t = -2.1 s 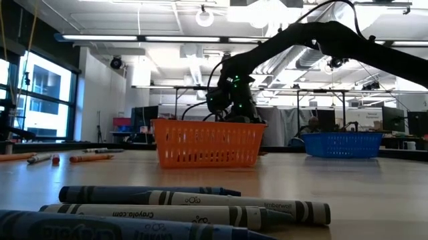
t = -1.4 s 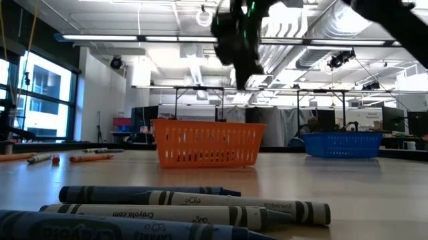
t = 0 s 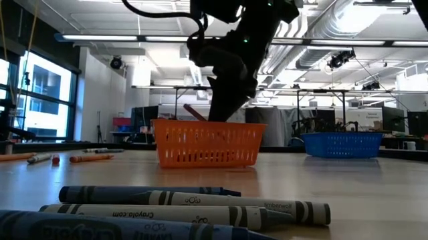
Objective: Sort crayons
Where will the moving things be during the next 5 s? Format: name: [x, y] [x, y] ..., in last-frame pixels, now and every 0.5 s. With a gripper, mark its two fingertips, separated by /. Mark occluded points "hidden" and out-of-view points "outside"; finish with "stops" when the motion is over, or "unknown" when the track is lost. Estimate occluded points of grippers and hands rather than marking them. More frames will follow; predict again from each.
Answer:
robot's right gripper: [212, 130]/[212, 130] [210, 132]/[210, 132] [209, 132]/[212, 133] [202, 86]/[206, 89] [205, 100]/[210, 103] [206, 135]/[211, 137] [201, 142]/[206, 144] [202, 143]/[207, 144] [203, 145]/[208, 144] [191, 141]/[194, 141] [217, 145]/[218, 144]

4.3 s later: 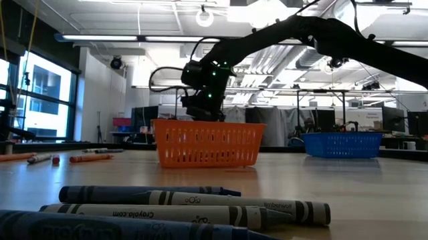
robot's right gripper: [199, 143]/[202, 142] [204, 142]/[207, 142] [211, 144]/[211, 144] [193, 140]/[197, 140] [200, 144]/[204, 144] [212, 148]/[215, 148] [215, 149]/[216, 148] [203, 145]/[206, 145] [198, 143]/[201, 142] [199, 143]/[201, 142] [219, 130]/[221, 130]

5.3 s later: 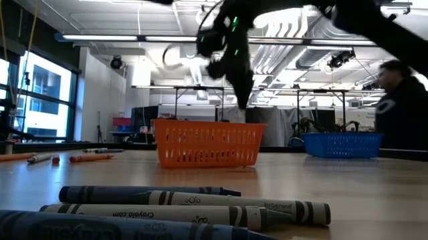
robot's left gripper: [172, 3]/[174, 3] [186, 68]/[186, 68] [194, 101]/[195, 102] [203, 125]/[202, 130] [194, 138]/[191, 142] [194, 138]/[189, 143] [195, 146]/[188, 151] [201, 148]/[193, 153] [202, 156]/[194, 158] [198, 155]/[196, 155] [197, 151]/[197, 151]
robot's right gripper: [242, 110]/[244, 111] [307, 66]/[309, 67] [359, 70]/[362, 73] [365, 81]/[366, 83] [361, 81]/[363, 83] [349, 78]/[351, 81] [344, 77]/[347, 80] [343, 77]/[346, 80] [341, 76]/[343, 79] stops

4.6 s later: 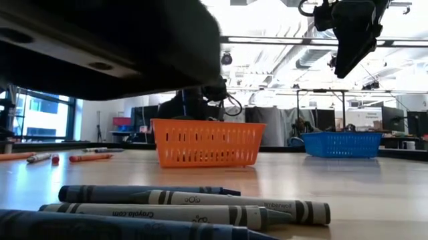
red crayon: hidden hidden hidden [236, 15] [227, 36] [215, 63] [210, 90] [207, 107] hidden hidden hidden
robot's left gripper: [197, 155]/[196, 155] [198, 147]/[198, 147] [211, 112]/[211, 112] [226, 36]/[226, 36] [199, 38]/[199, 38] [200, 77]/[200, 77] [191, 116]/[191, 116] [192, 115]/[193, 114] [192, 116]/[194, 113] [168, 68]/[170, 67] [117, 110]/[121, 112]
robot's right gripper: [338, 76]/[341, 78] [339, 76]/[341, 78] [335, 76]/[337, 78] [329, 82]/[332, 83] [323, 104]/[325, 106] [304, 95]/[306, 98] [298, 90]/[300, 94] stops

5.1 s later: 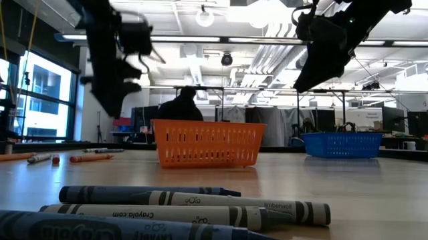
blue-gray crayon: [110, 151] [110, 151] [110, 151] [110, 151] [111, 146] [116, 115] [125, 66] [133, 23] hidden hidden hidden
robot's left gripper: [113, 117]/[118, 119] [112, 135]/[117, 135] [107, 146]/[112, 147] [100, 156]/[104, 157] [99, 157]/[100, 157] [119, 117]/[119, 117] [160, 7]/[160, 7] [113, 32]/[113, 32] outside outside outside
robot's right gripper: [296, 89]/[298, 92] [296, 89]/[298, 92] [295, 88]/[297, 91] [295, 88]/[297, 91] [295, 88]/[297, 91] [296, 88]/[297, 91] [294, 87]/[296, 91] [291, 85]/[293, 88] [282, 76]/[284, 80] [279, 72]/[281, 77] [279, 72]/[282, 77]

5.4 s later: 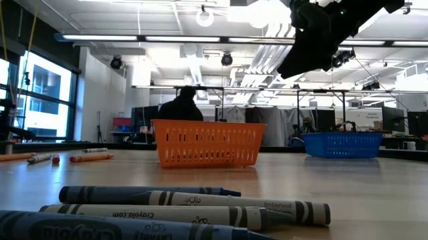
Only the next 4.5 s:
robot's left gripper: outside outside outside outside outside outside outside outside [117, 83]/[126, 86] [107, 119]/[116, 123]

